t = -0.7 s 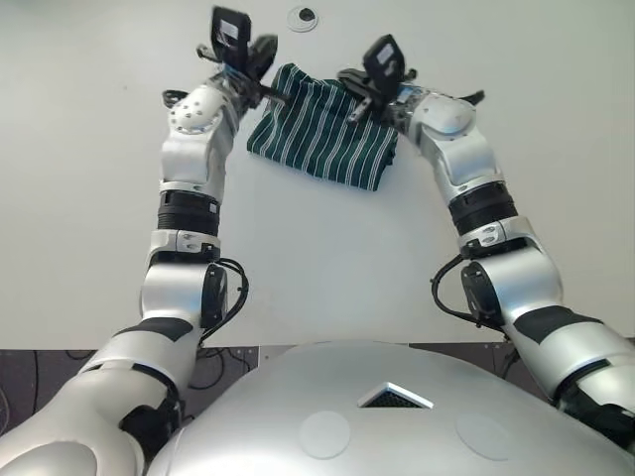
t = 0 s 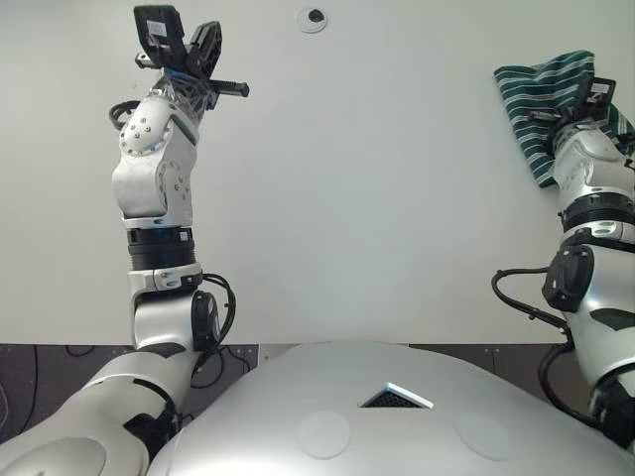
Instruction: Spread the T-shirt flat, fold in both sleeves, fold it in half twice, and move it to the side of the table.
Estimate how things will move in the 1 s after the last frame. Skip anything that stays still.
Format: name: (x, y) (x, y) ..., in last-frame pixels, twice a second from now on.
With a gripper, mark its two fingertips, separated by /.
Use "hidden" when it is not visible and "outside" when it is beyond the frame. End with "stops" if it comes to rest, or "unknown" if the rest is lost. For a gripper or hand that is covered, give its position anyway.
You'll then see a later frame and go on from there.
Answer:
left gripper: (208, 24)/(218, 23) (205, 94)/(213, 92) (215, 95)/(222, 93)
right gripper: (574, 109)/(580, 108) (555, 1)/(564, 0) (522, 0)/(531, 0)

